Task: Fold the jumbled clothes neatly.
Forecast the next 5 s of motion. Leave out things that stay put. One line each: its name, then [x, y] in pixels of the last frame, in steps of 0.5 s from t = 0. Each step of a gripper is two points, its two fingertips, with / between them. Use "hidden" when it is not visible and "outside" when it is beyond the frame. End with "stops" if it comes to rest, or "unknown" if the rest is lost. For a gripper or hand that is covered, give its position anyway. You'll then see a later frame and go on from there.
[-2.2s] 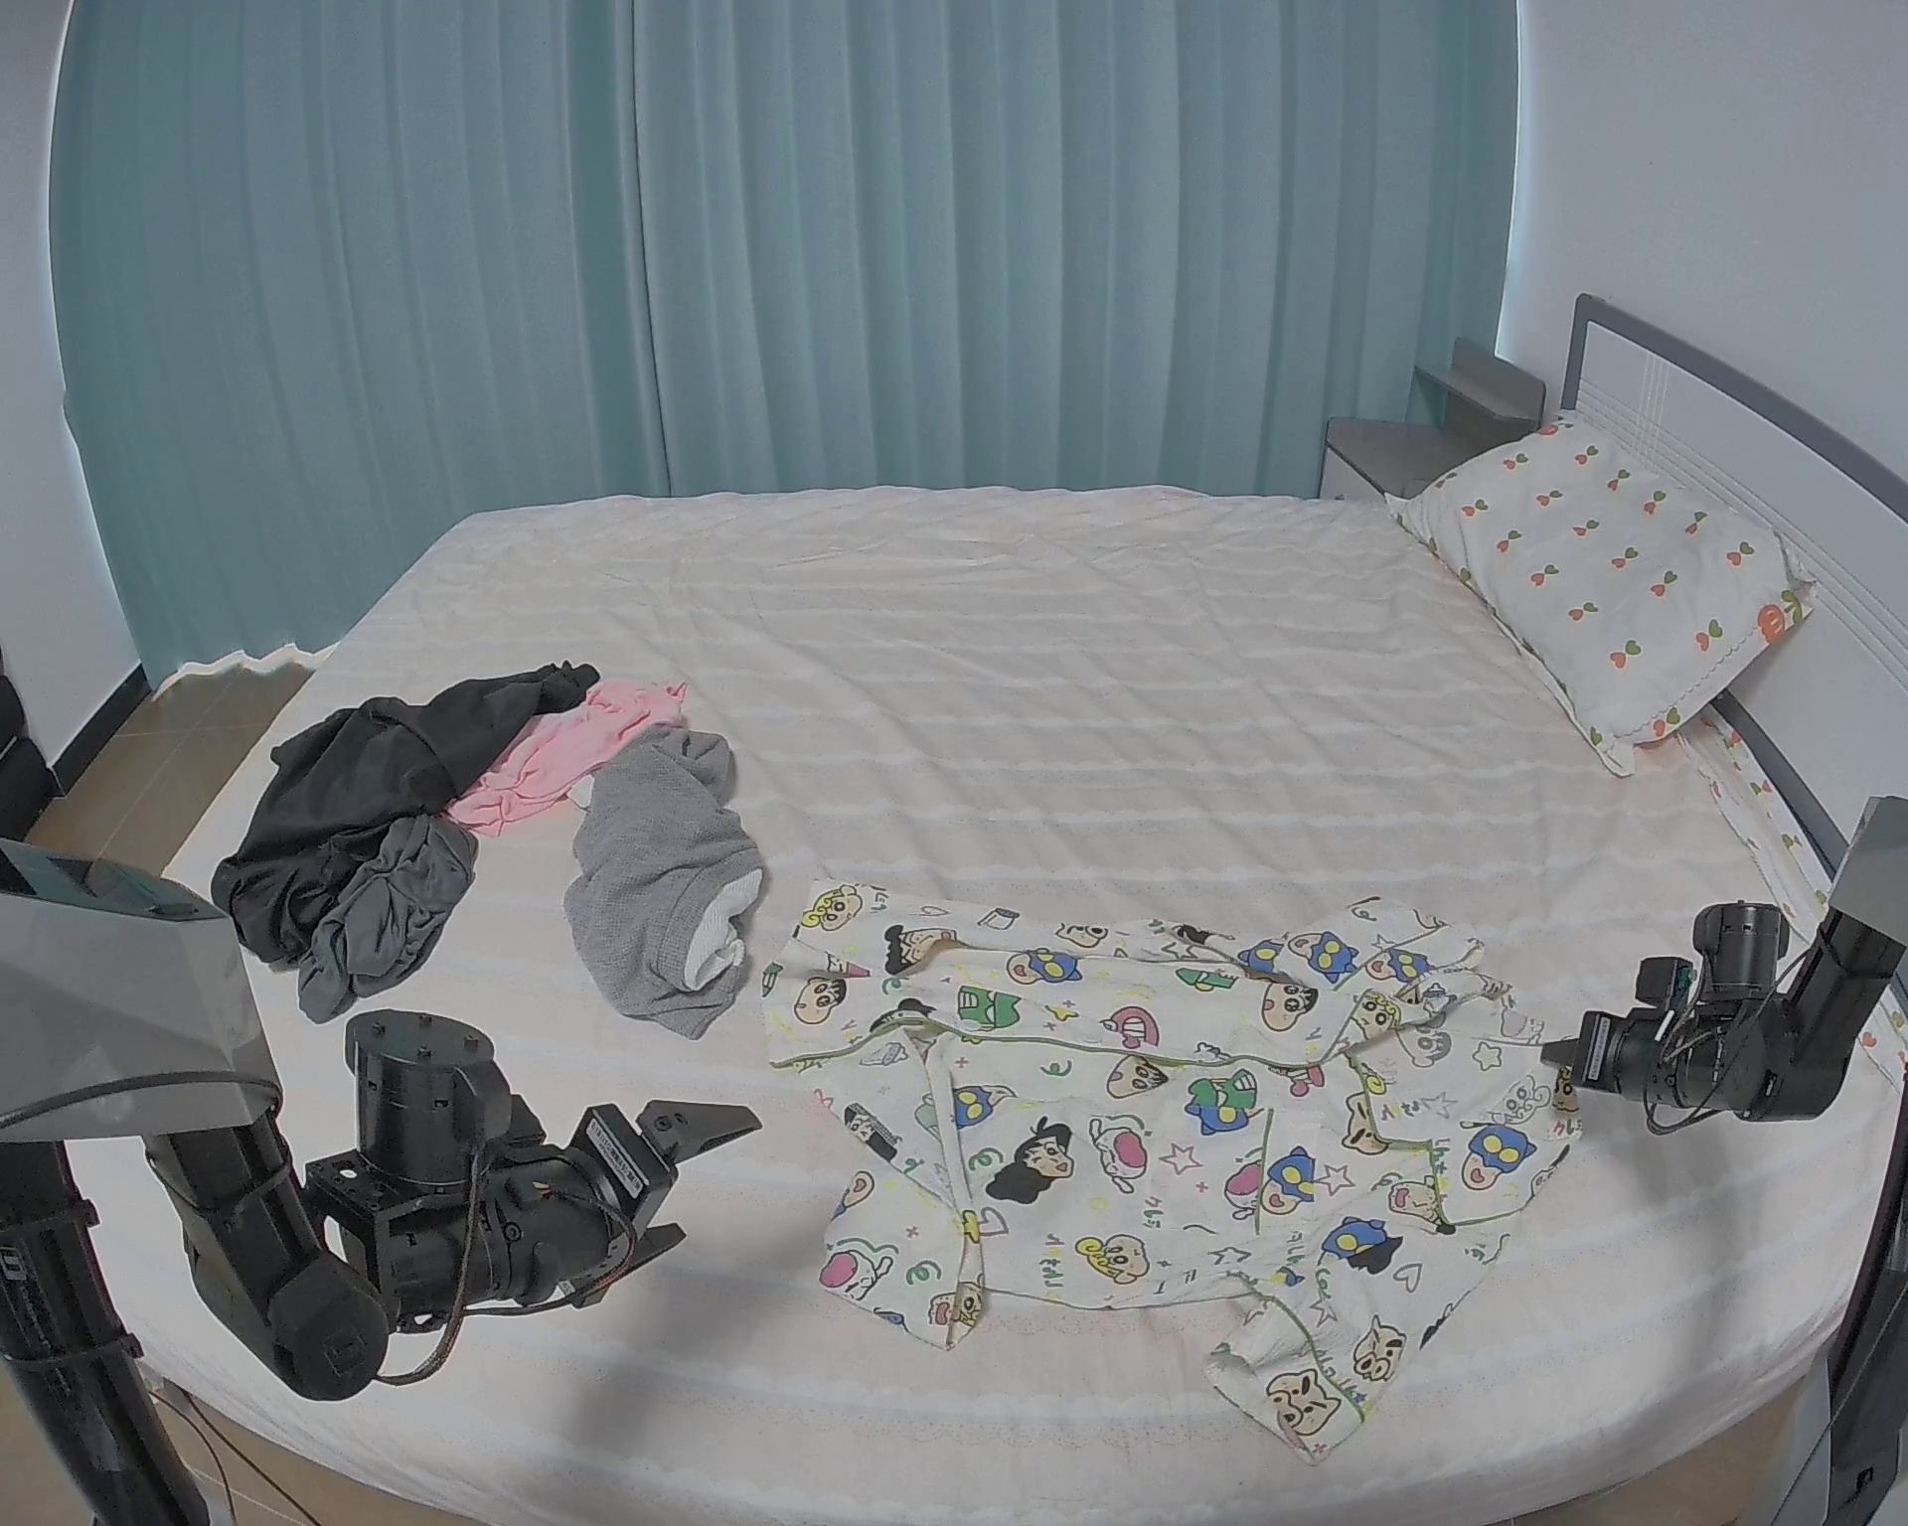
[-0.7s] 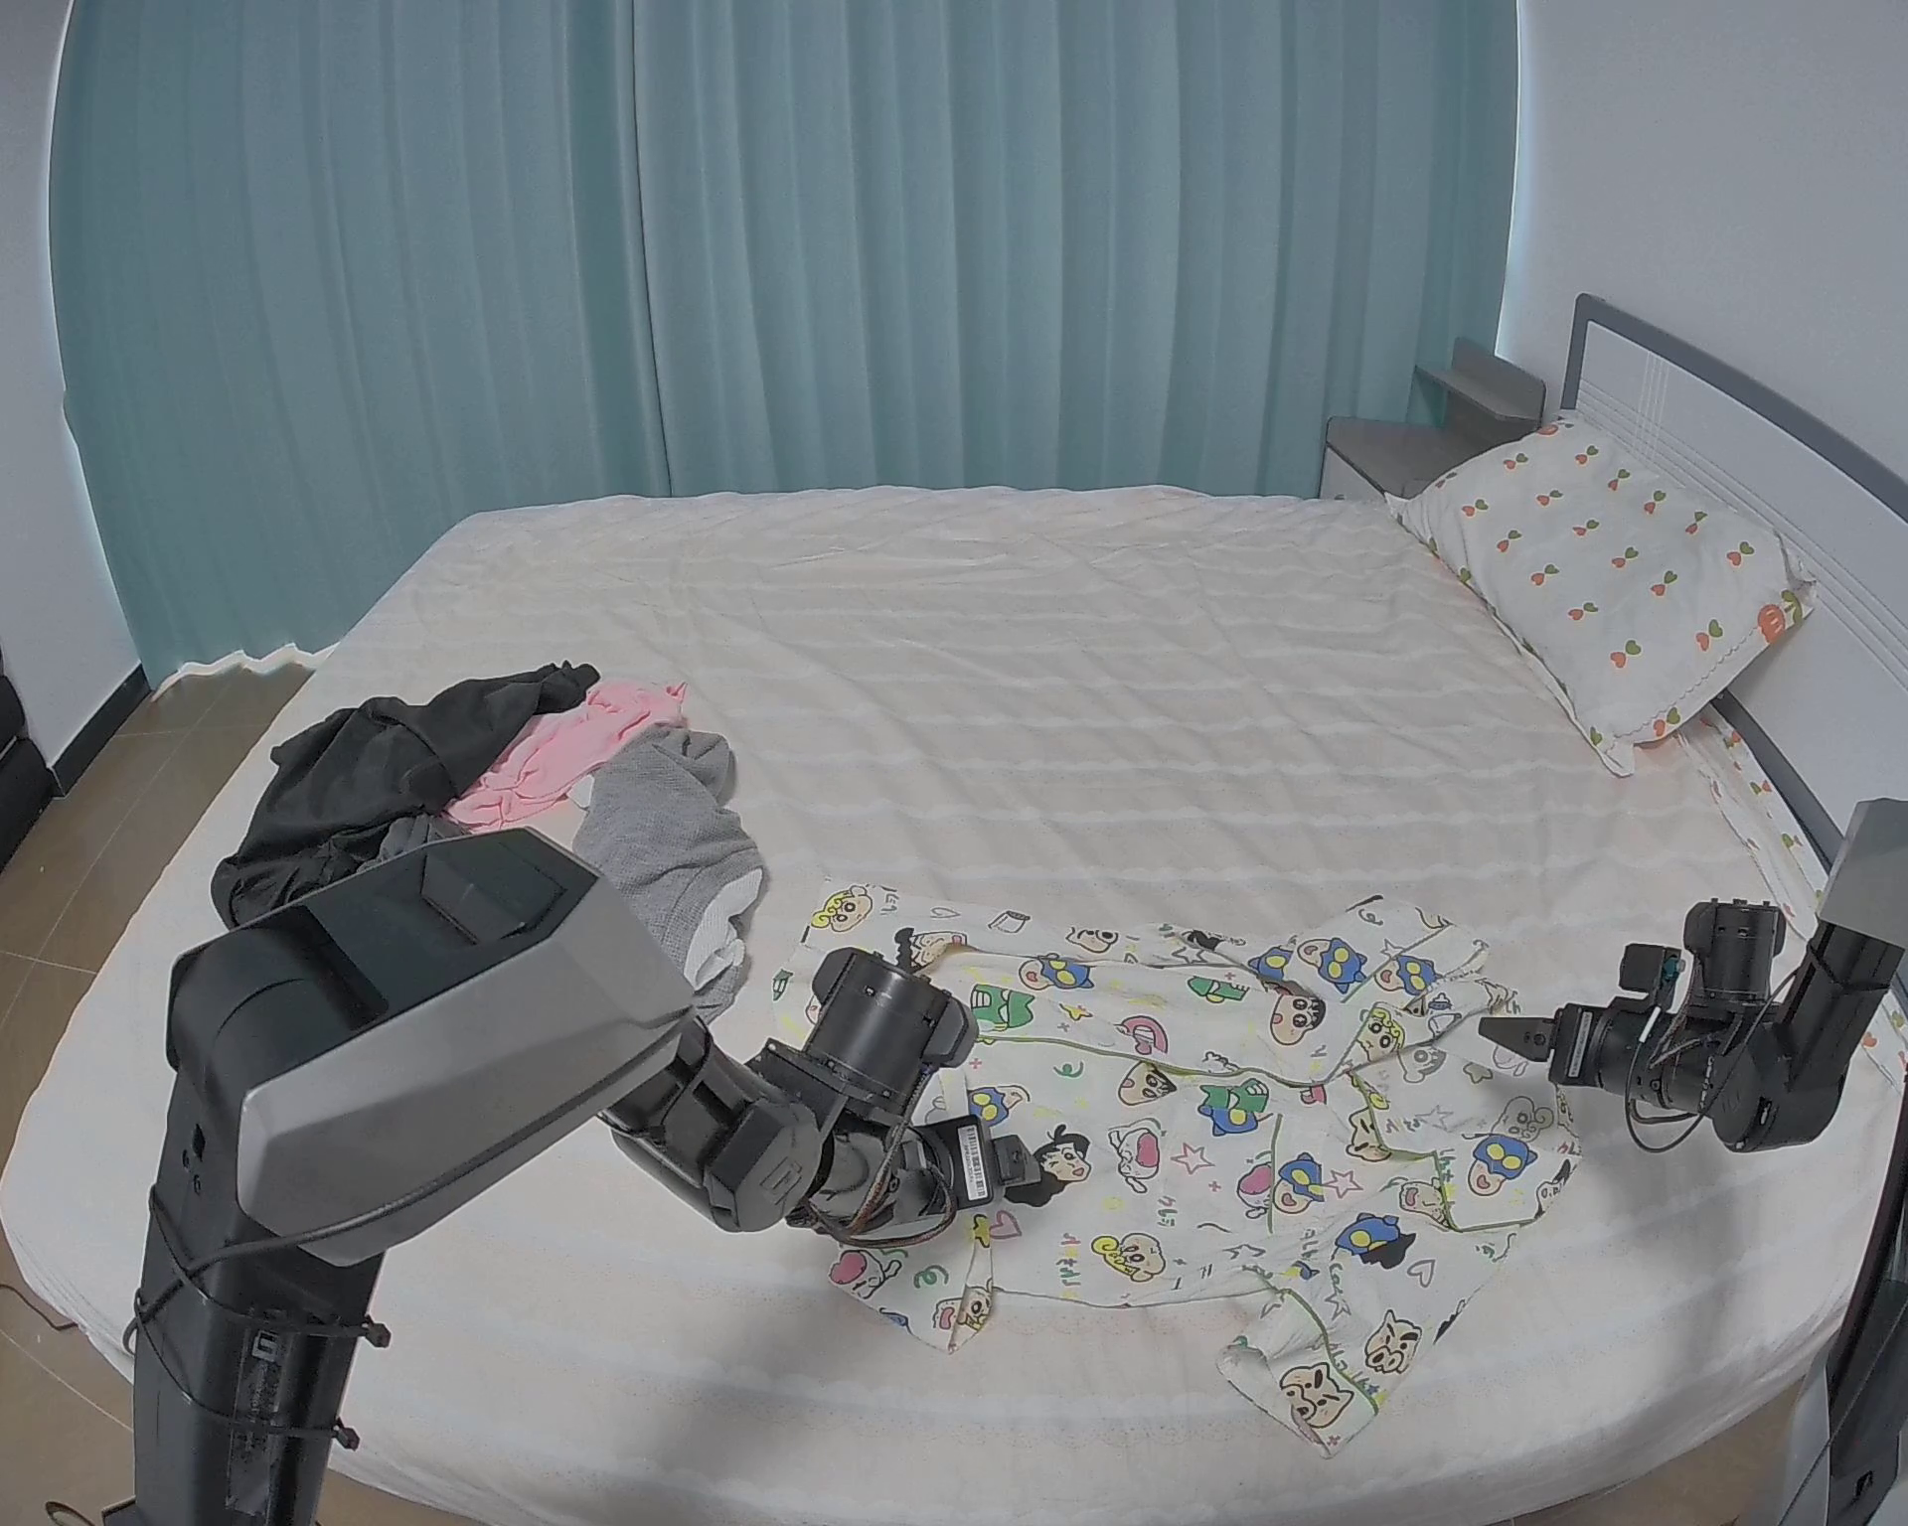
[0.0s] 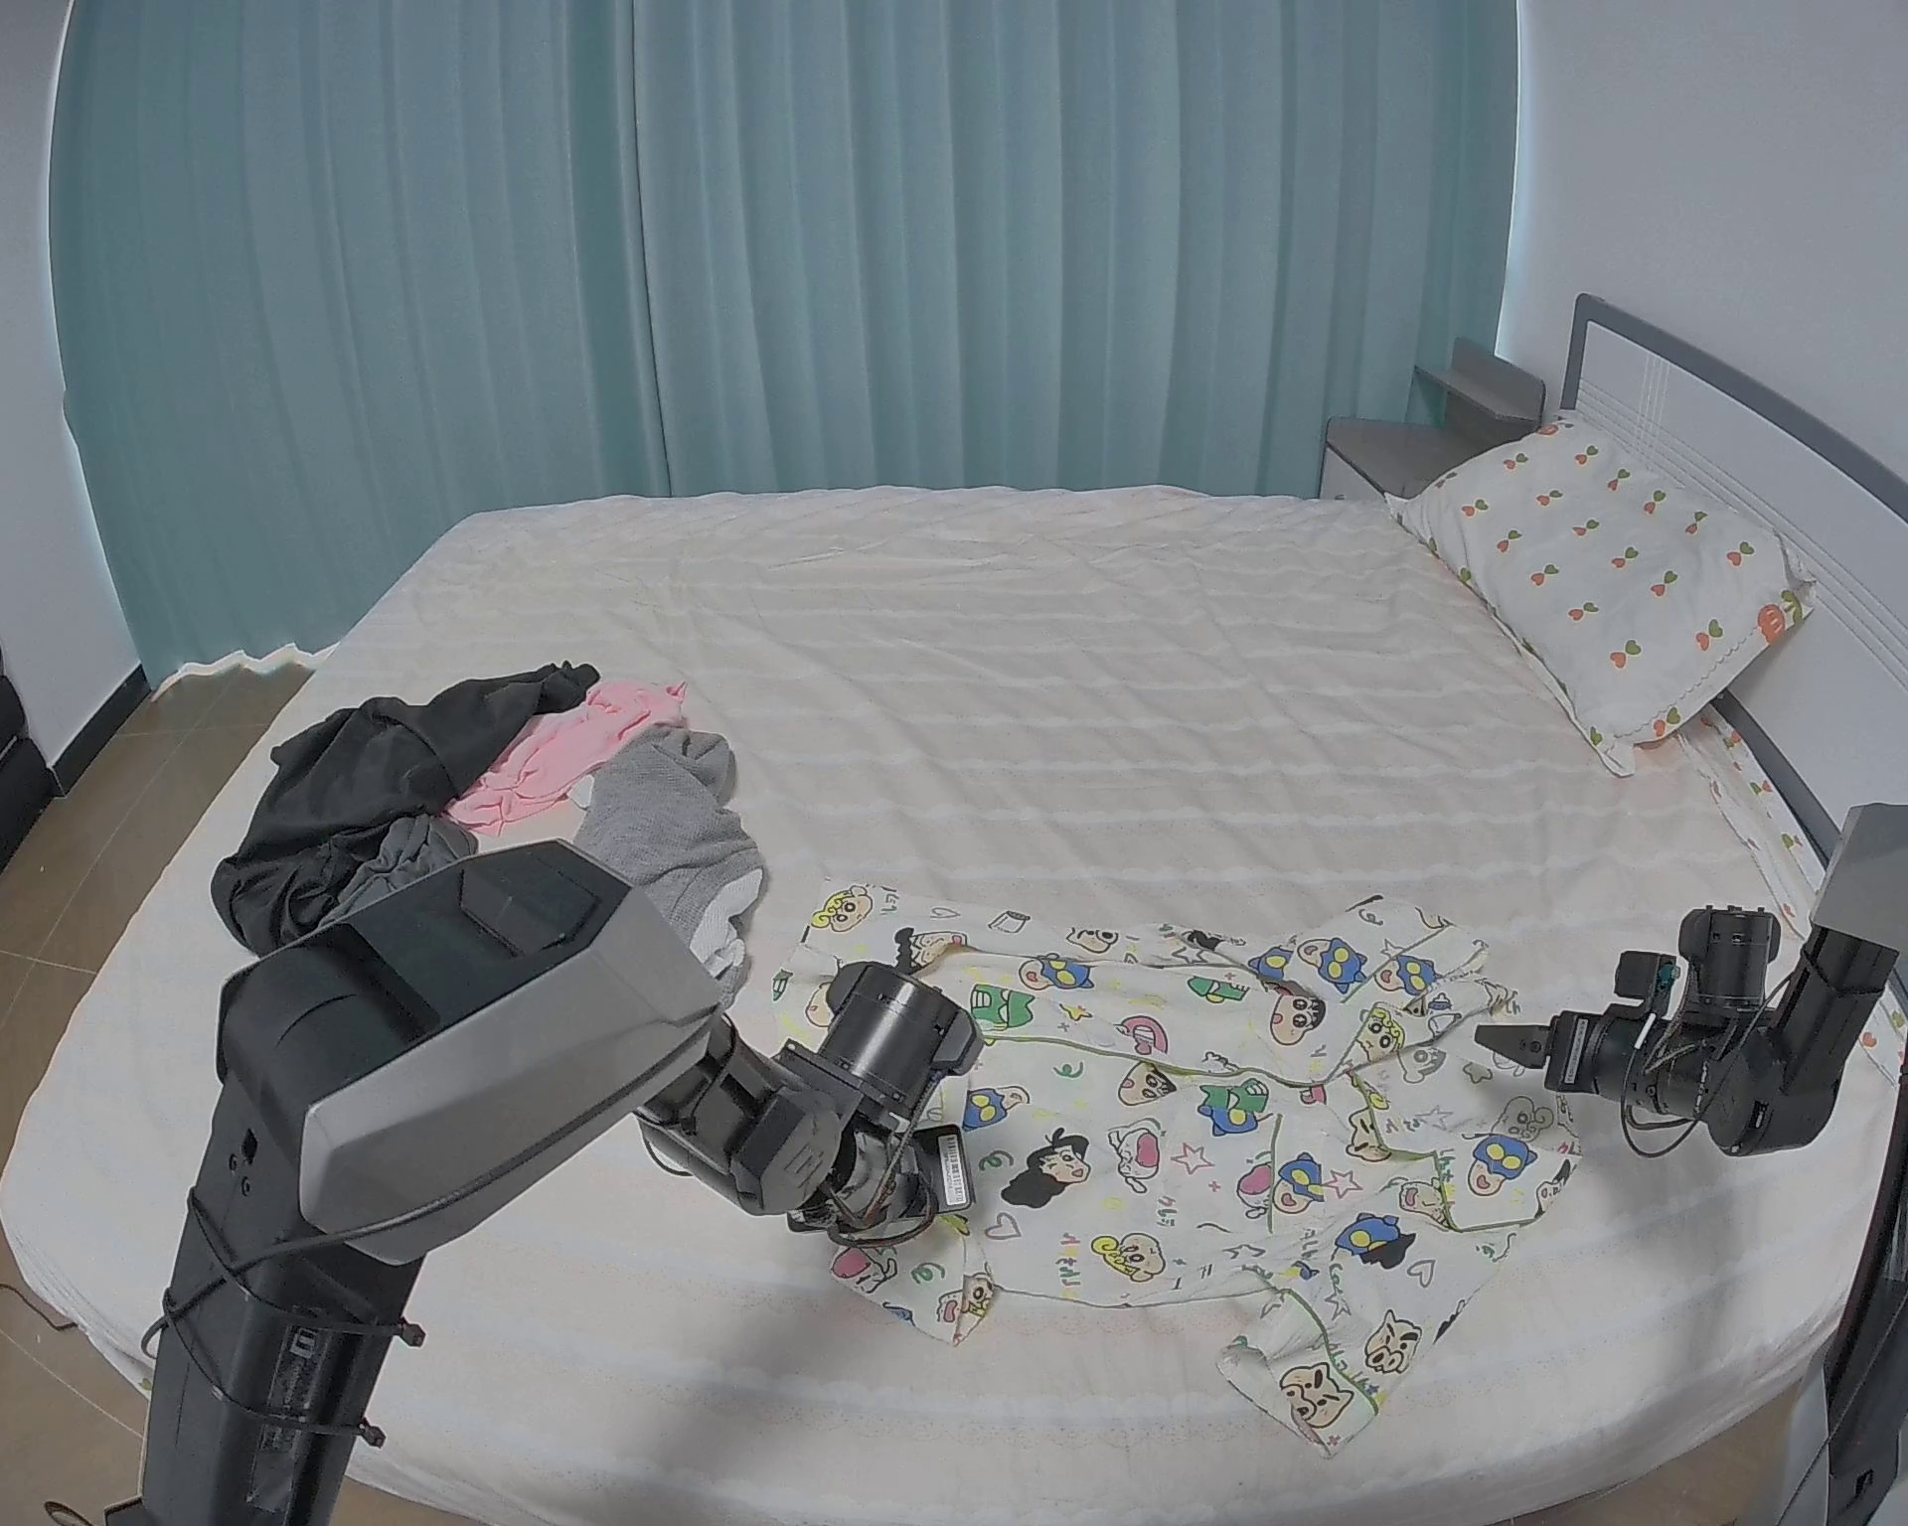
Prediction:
white cartoon-print pajama shirt: [1201, 1127] [1193, 1126] [1184, 1124] [1181, 1124] [1167, 1125] stops
robot's left gripper: [900, 1191]/[907, 1190] [845, 1178]/[852, 1176] [790, 1181]/[866, 1163] [734, 1198]/[870, 1182] [593, 1196]/[727, 1206] [494, 1147]/[622, 1141] [612, 1208]/[742, 1179] [662, 1267]/[801, 1266] [715, 1273]/[737, 1274] [738, 1259]/[744, 1258] [725, 1229]/[731, 1226]
robot's right gripper: [1482, 1032]/[1559, 1039] [1477, 1042]/[1555, 1048] [1465, 1050]/[1544, 1054] [1459, 1055]/[1539, 1056] [1457, 1058]/[1536, 1059] [1457, 1058]/[1536, 1060] [1457, 1059]/[1536, 1061] [1456, 1062]/[1535, 1063] [1455, 1065]/[1533, 1066] [1447, 1118]/[1524, 1114] [1373, 1338]/[1460, 1305]

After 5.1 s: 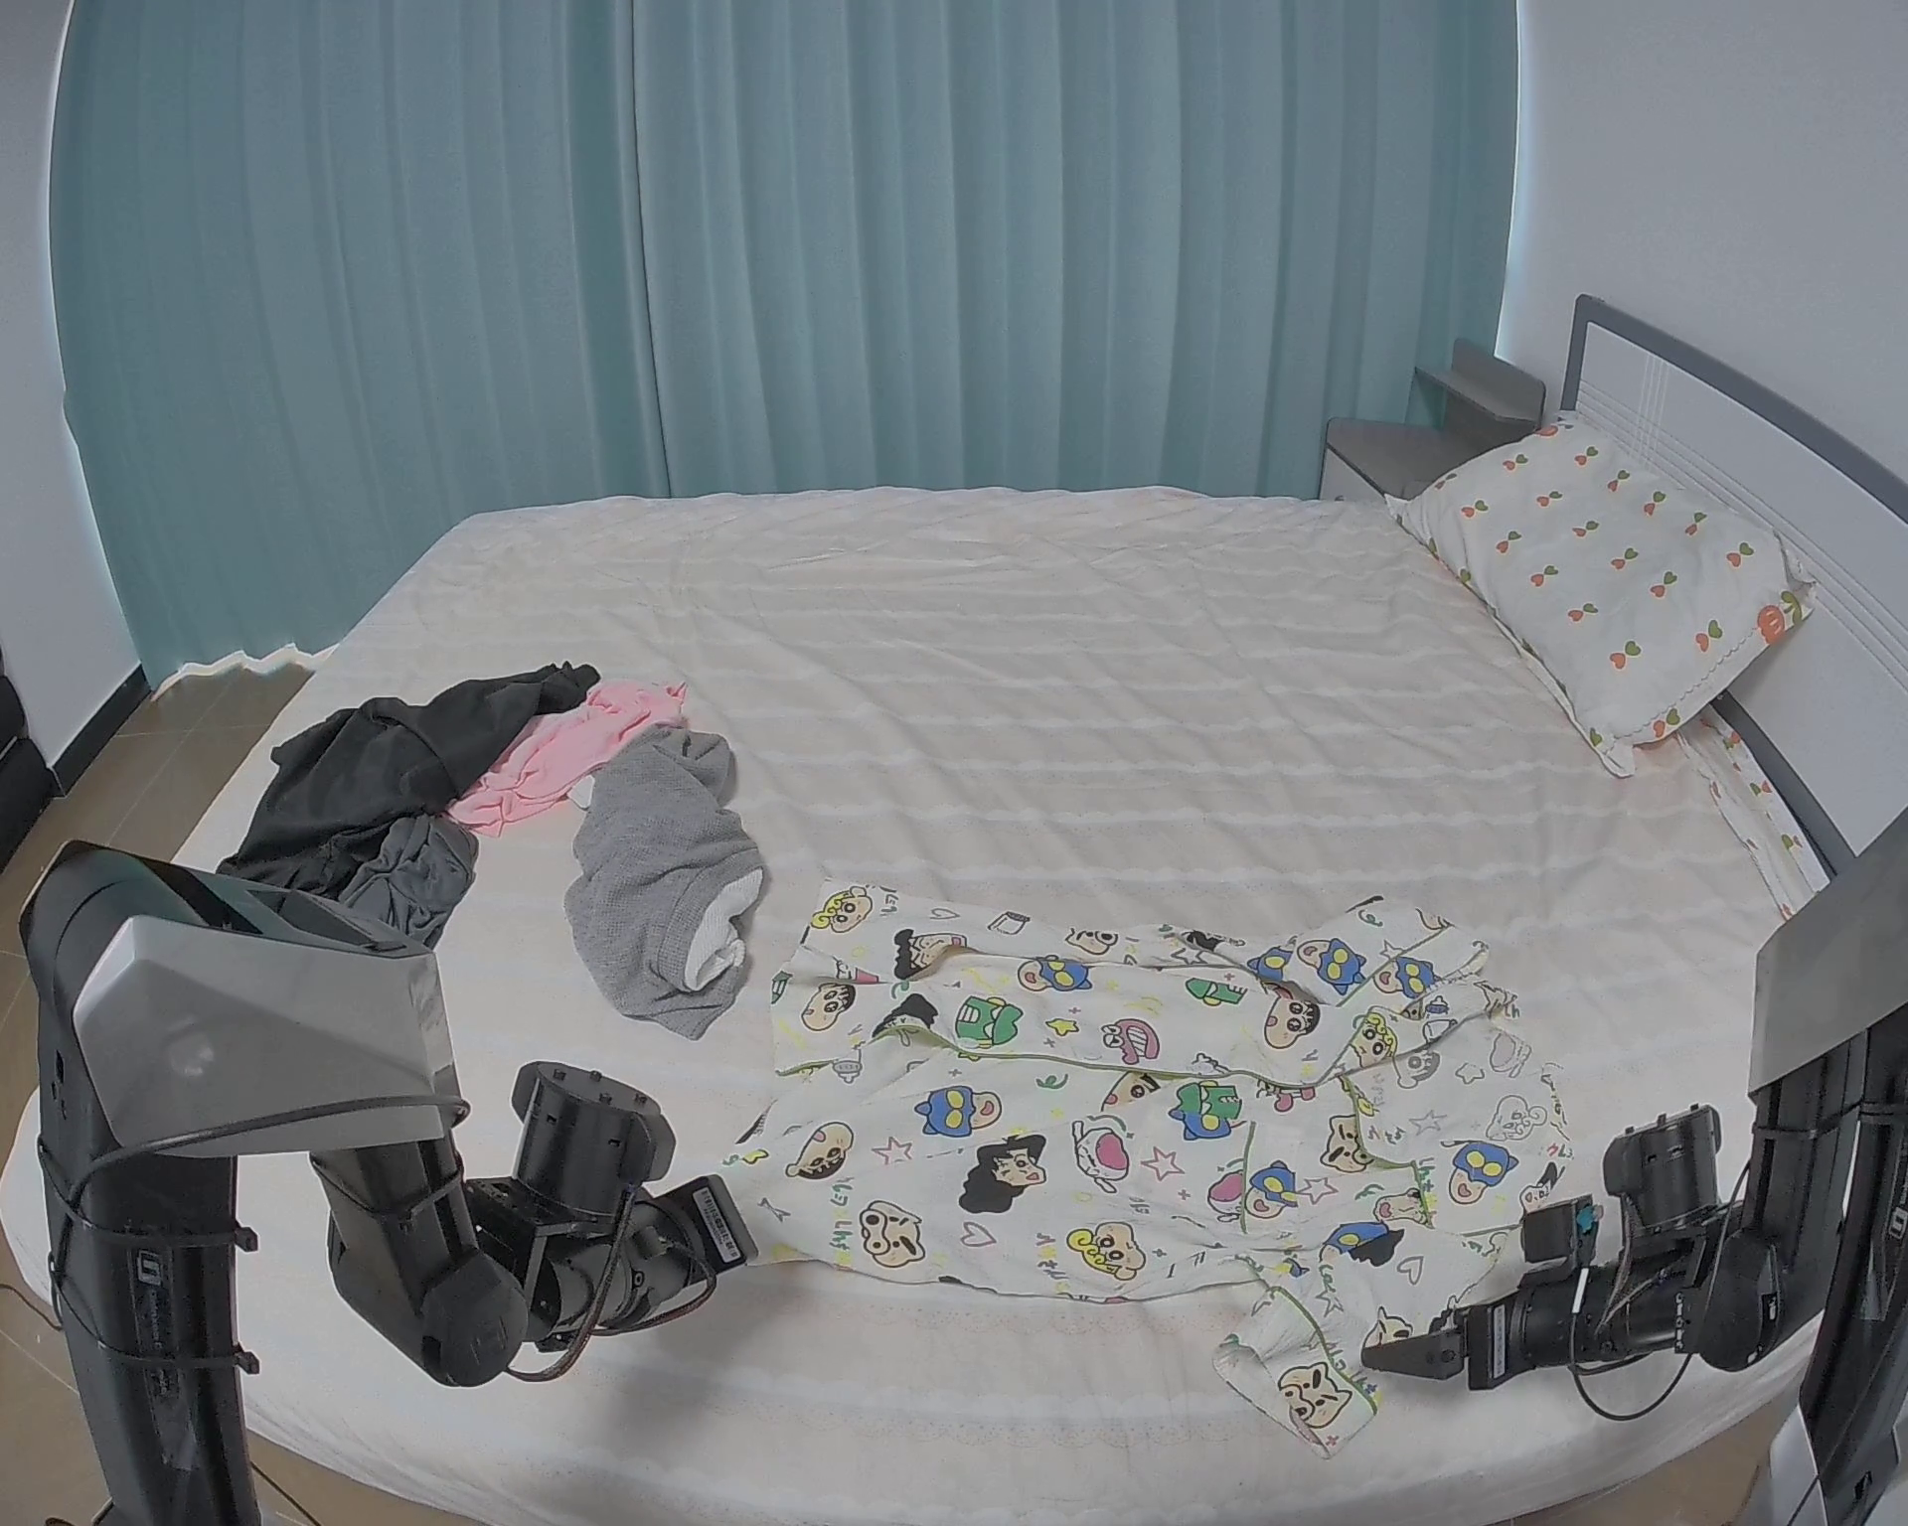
white cartoon-print pajama shirt: [1157, 1127] [1157, 1127] [1157, 1127] [1160, 1130] [1163, 1136] [1160, 1149] [1148, 1174] [1133, 1195] stops
robot's left gripper: [721, 1228]/[727, 1226] [722, 1220]/[728, 1217] [723, 1224]/[729, 1221] [725, 1243]/[730, 1240] [721, 1272]/[728, 1270] [709, 1332]/[716, 1331] [695, 1401]/[702, 1401] [684, 1449]/[691, 1451] [641, 1441]/[719, 1455] [593, 1355]/[731, 1364] [641, 1259]/[751, 1200]
robot's right gripper: [1368, 1359]/[1460, 1323] [1335, 1391]/[1430, 1353] [1373, 1357]/[1389, 1351] [1407, 1343]/[1410, 1342] [1462, 1353]/[1466, 1351] [1492, 1369]/[1496, 1367] [1513, 1385]/[1517, 1383] [1523, 1406]/[1526, 1403] [1500, 1429]/[1557, 1382] [1505, 1383]/[1584, 1314] [1487, 1260]/[1557, 1254]

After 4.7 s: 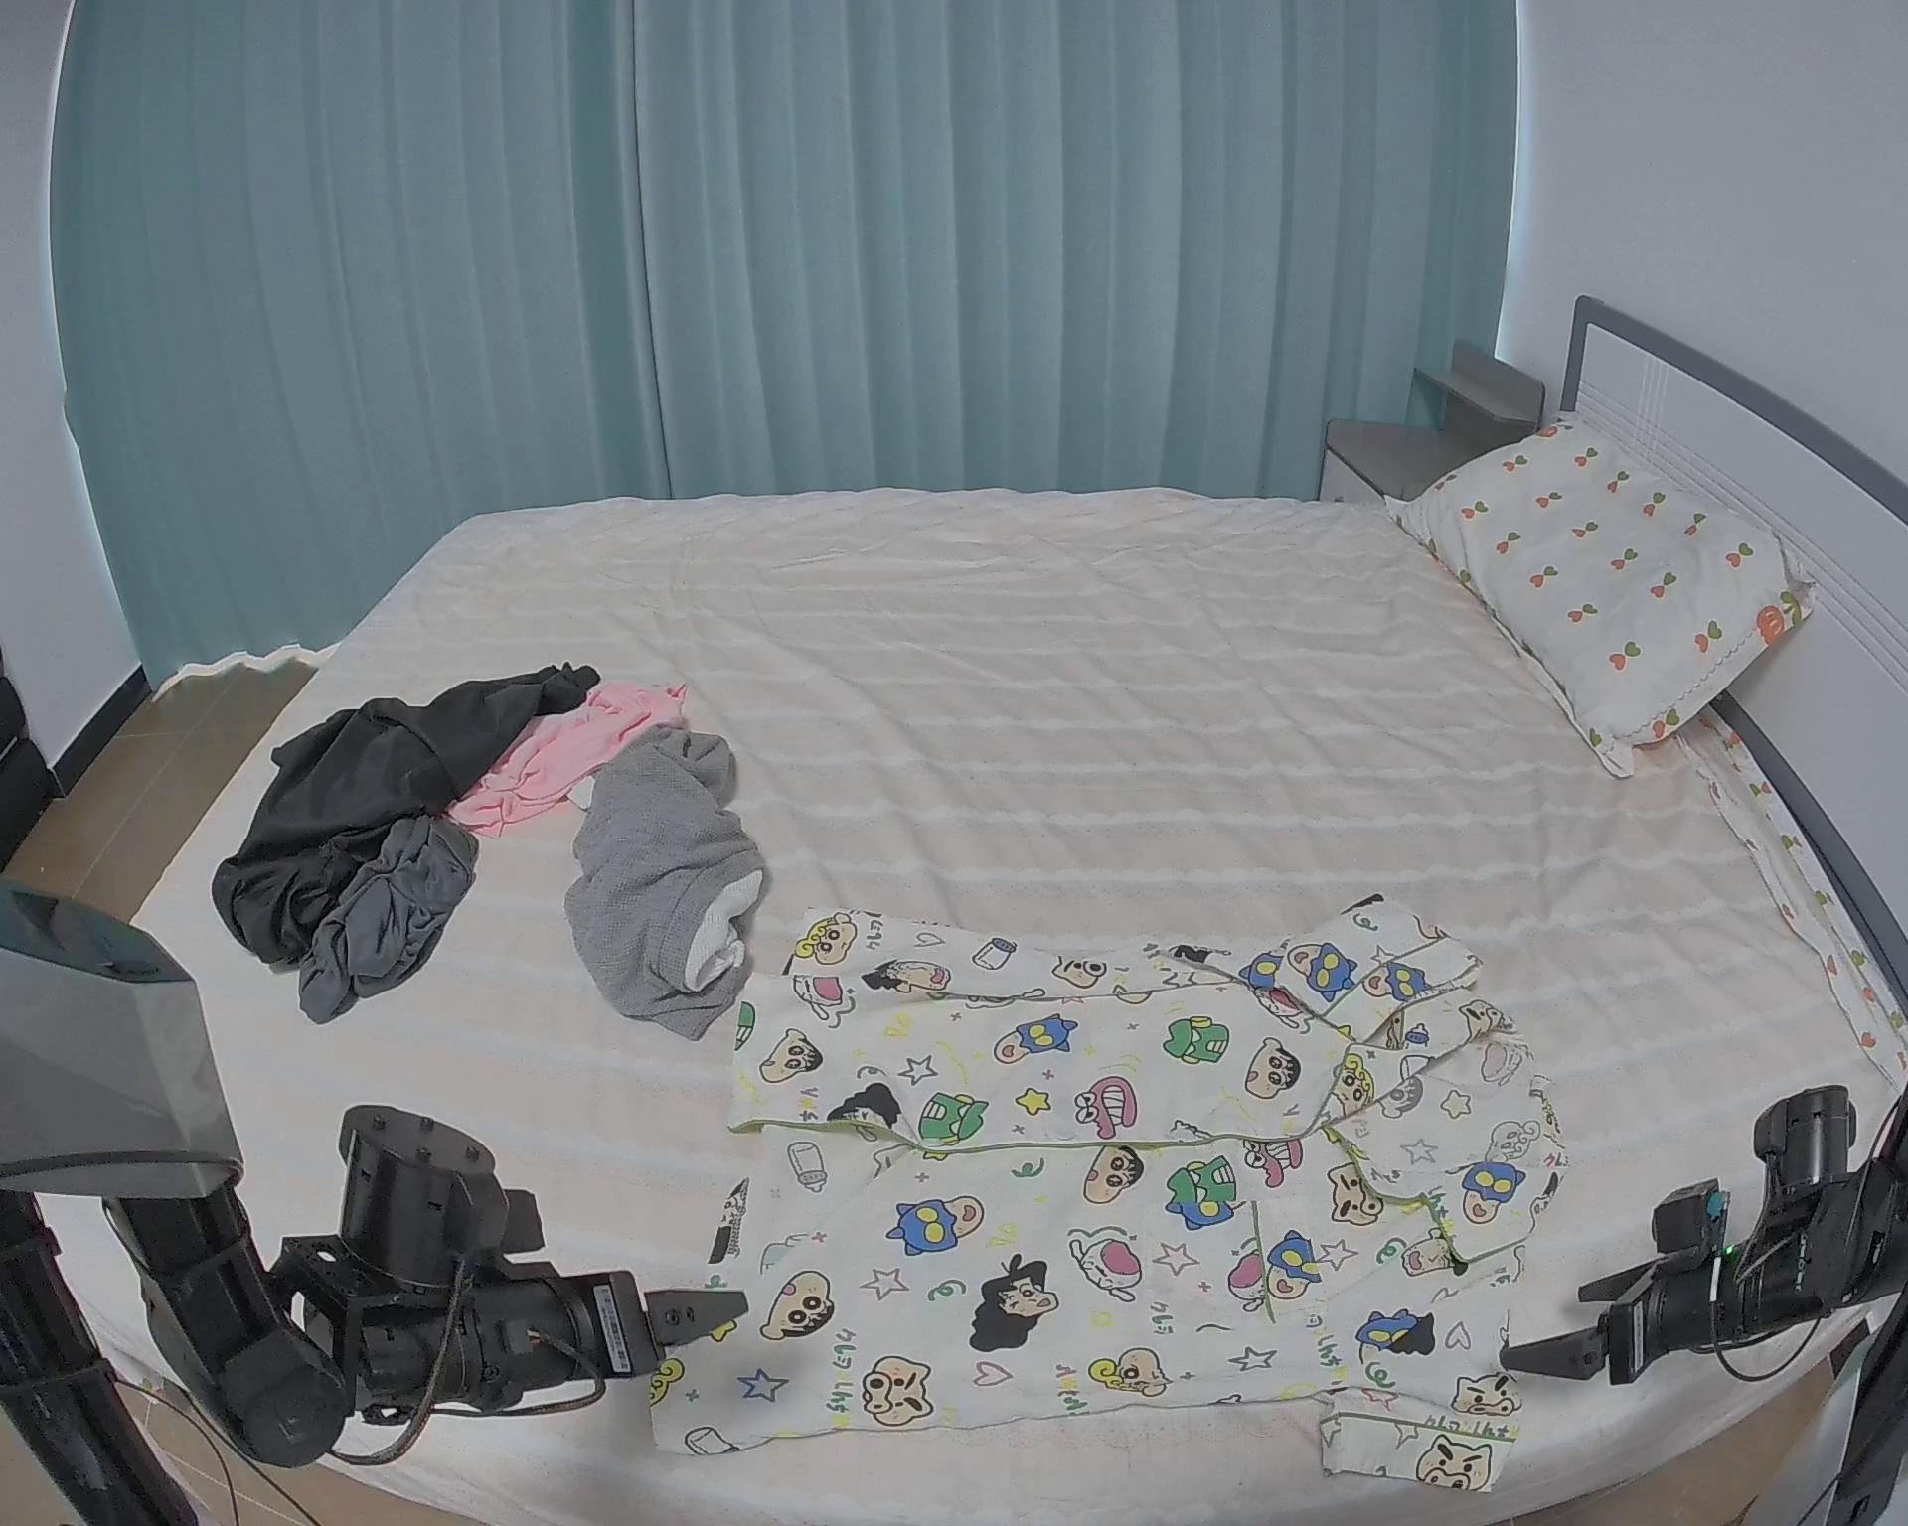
white cartoon-print pajama shirt: [1133, 1195] [1133, 1195] [1079, 1204] [1052, 1219] [1055, 1249] [1055, 1258] [1055, 1258] [1060, 1244] [1065, 1232] stops
robot's left gripper: [610, 1305]/[739, 1287] [666, 1248]/[774, 1182] [672, 1244]/[781, 1179] [688, 1233]/[783, 1144] [708, 1256]/[807, 1171] [745, 1269]/[838, 1204] [739, 1322]/[834, 1261] stops
robot's right gripper: [1504, 1343]/[1581, 1289] [1469, 1240]/[1538, 1232] [1465, 1238]/[1536, 1226] [1443, 1222]/[1511, 1224] [1355, 1023]/[1433, 1082] [1259, 1021]/[1348, 1081] [1257, 1001]/[1344, 1061] [1246, 855]/[1322, 927] [1259, 750]/[1335, 815] [1255, 753]/[1336, 812] [1309, 831]/[1390, 883]

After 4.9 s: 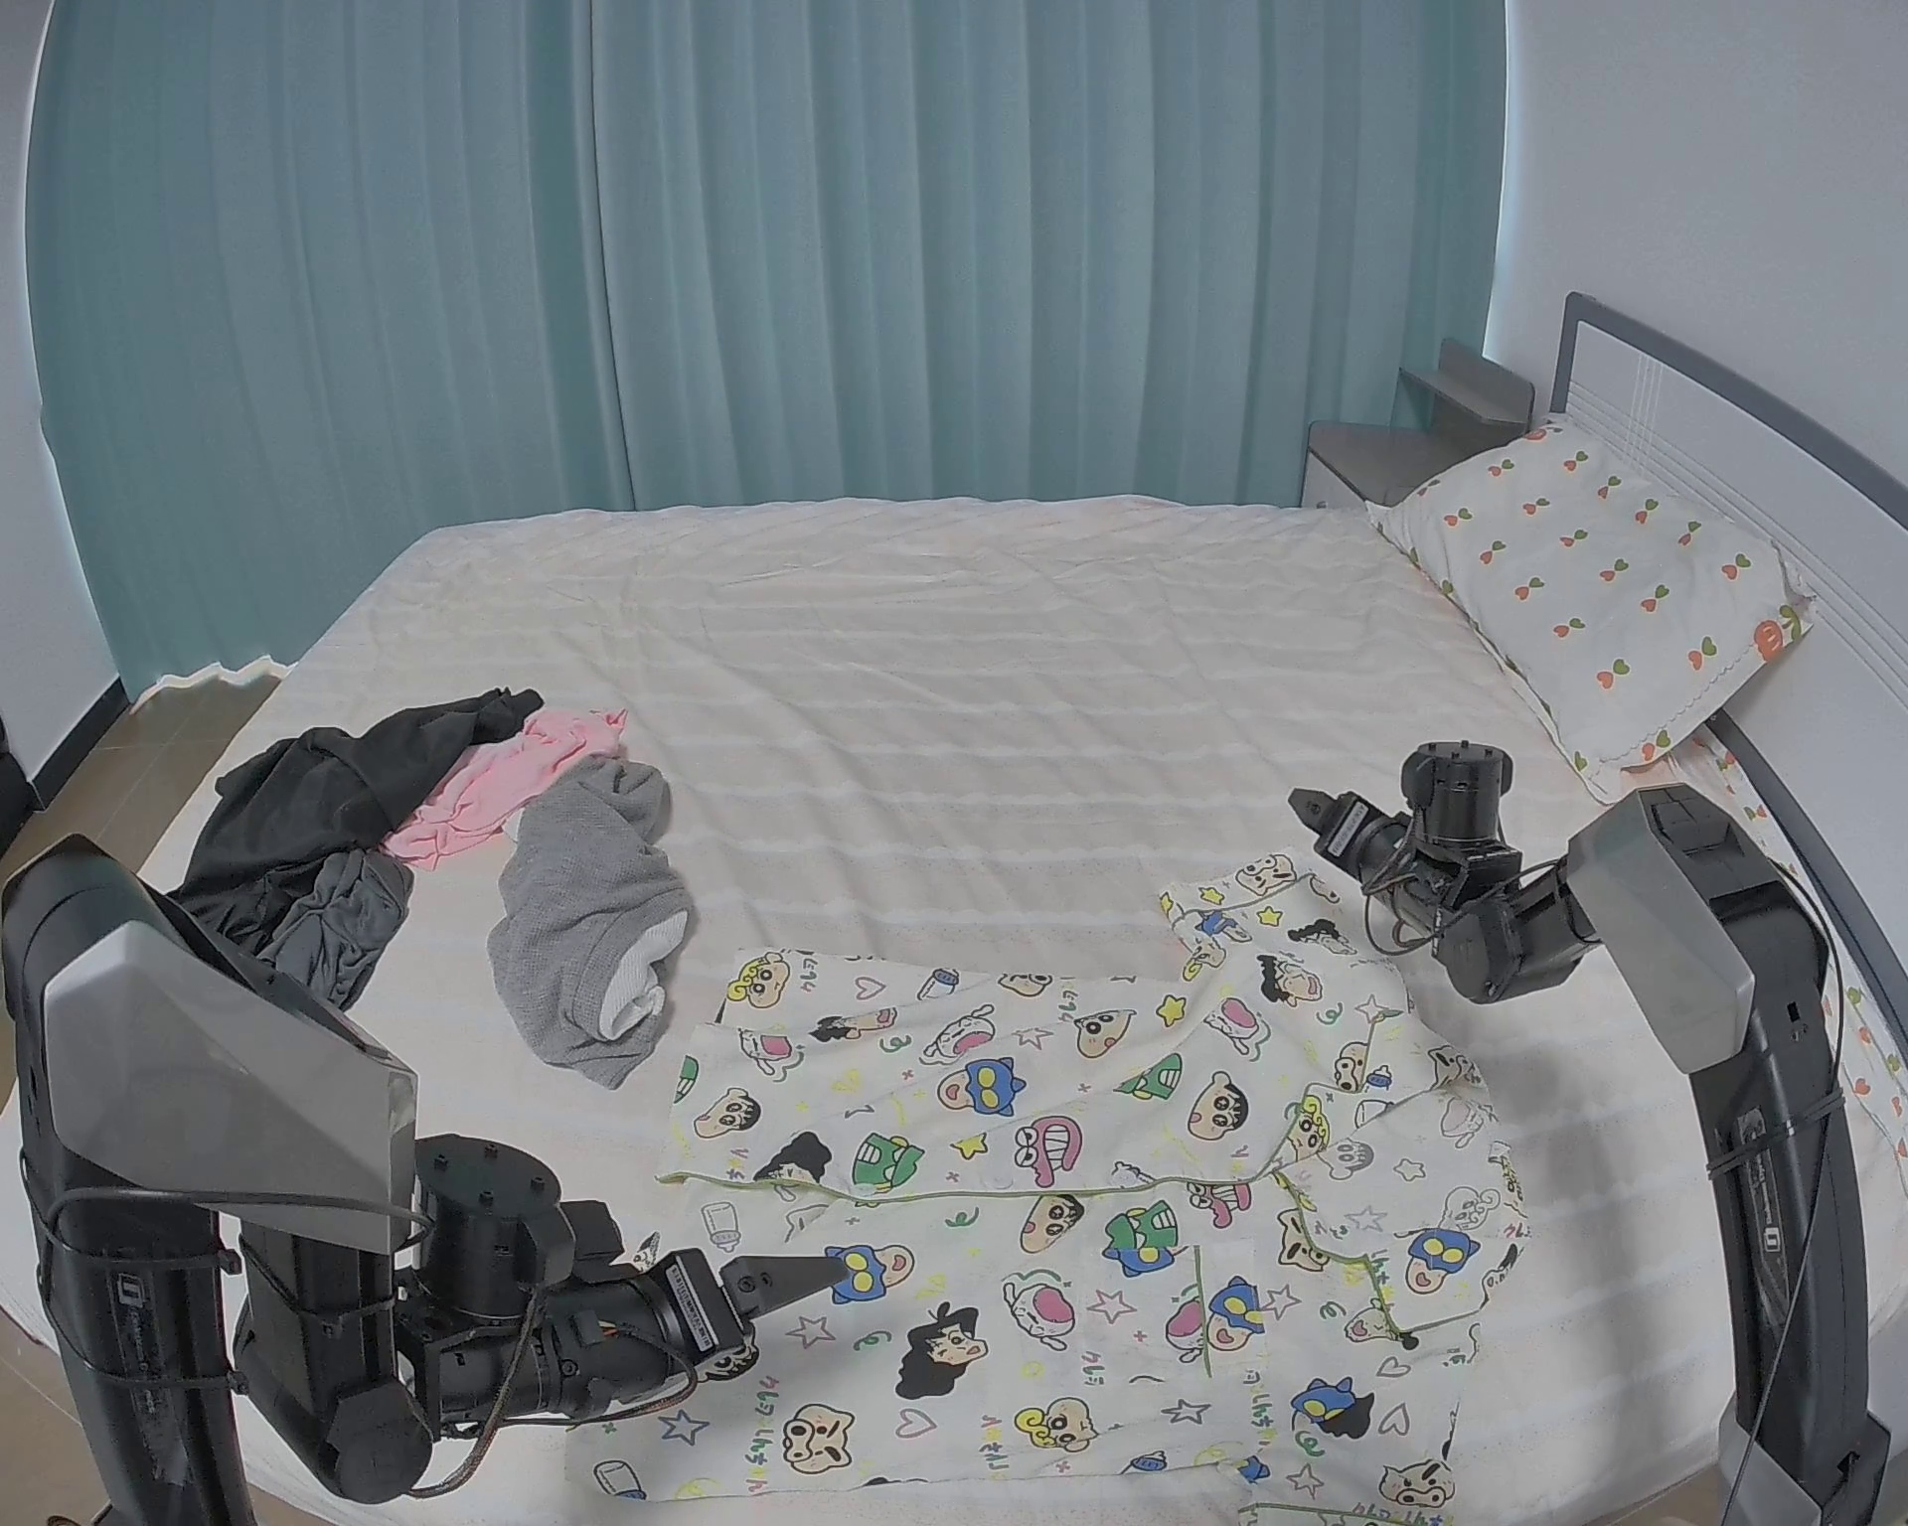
robot's left gripper: [740, 1328]/[837, 1268] [741, 1329]/[837, 1269] [740, 1329]/[837, 1270] [741, 1329]/[838, 1270] [738, 1327]/[836, 1268] [738, 1327]/[836, 1267] [739, 1329]/[836, 1270] [739, 1328]/[837, 1269] [739, 1328]/[837, 1269] [739, 1329]/[837, 1269] [723, 1277]/[819, 1210]
robot's right gripper: [1304, 810]/[1385, 865] [1307, 894]/[1393, 933] [1332, 922]/[1357, 932] [1361, 900]/[1365, 902] [1383, 897]/[1388, 899] [1305, 903]/[1391, 941] [1319, 915]/[1350, 928] [1346, 892]/[1349, 894] [1365, 872]/[1368, 874] [1366, 838]/[1442, 882] [1411, 867]/[1492, 925]

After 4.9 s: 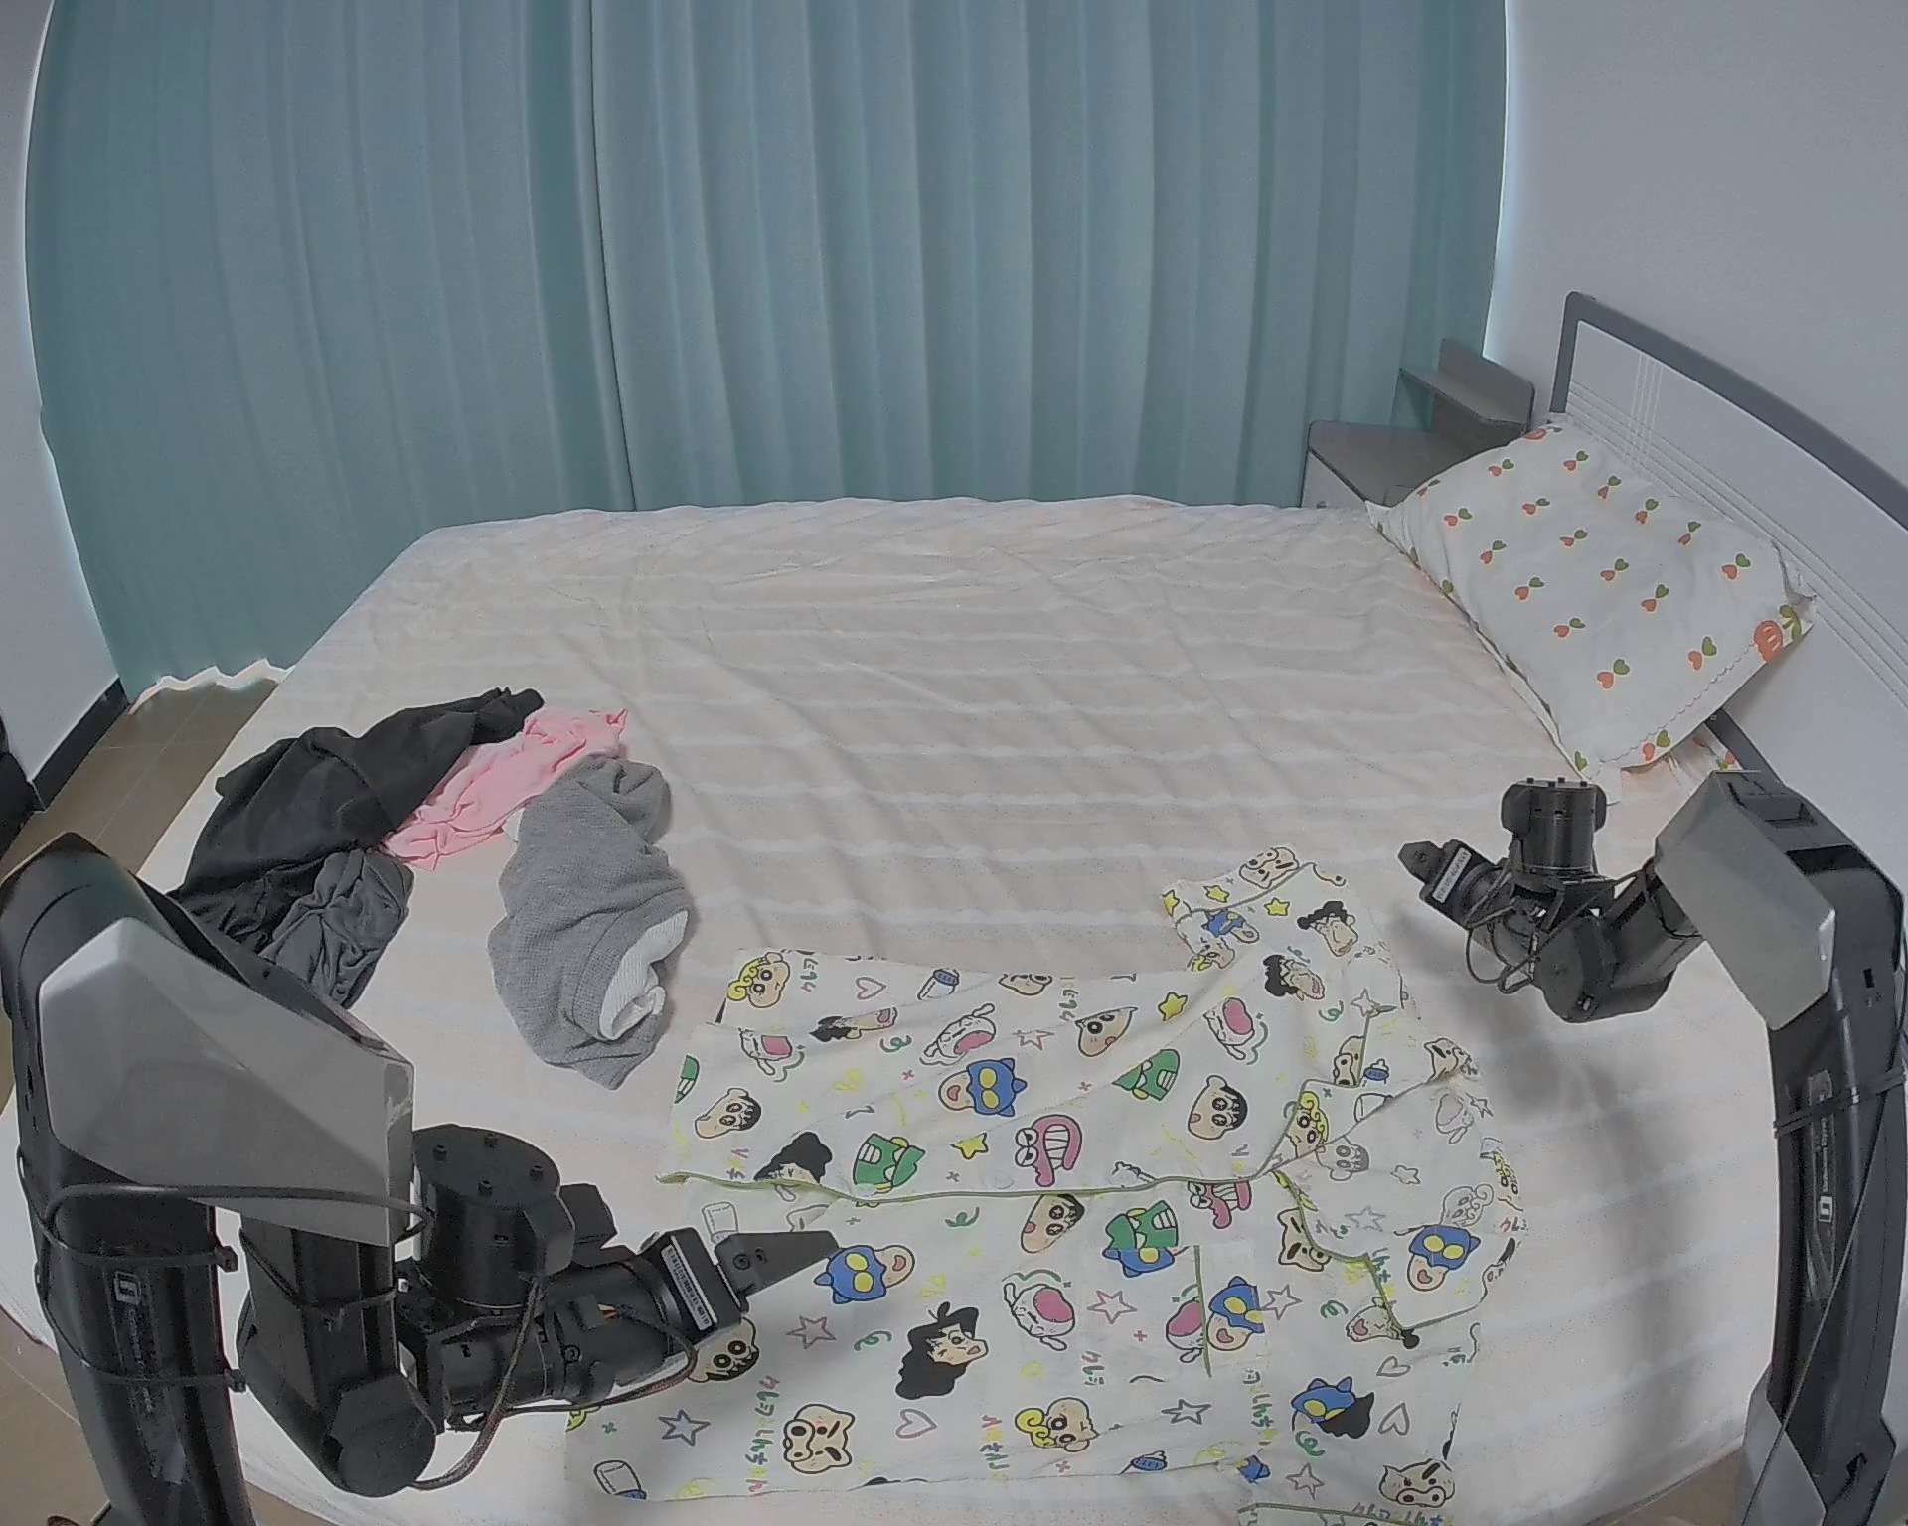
robot's left gripper: [728, 1296]/[824, 1232] [693, 1227]/[793, 1147] [658, 1142]/[750, 1045] [685, 1186]/[786, 1100] [705, 1193]/[813, 1111] [711, 1182]/[825, 1100] [705, 1208]/[828, 1146] [669, 1214]/[790, 1157] [686, 1174]/[800, 1098] [697, 1181]/[811, 1108] [701, 1192]/[810, 1120]
robot's right gripper: [1409, 859]/[1489, 916] [1411, 936]/[1484, 1003] [1423, 1034]/[1479, 1110] [1422, 1040]/[1477, 1116] [1420, 1044]/[1476, 1119] stops

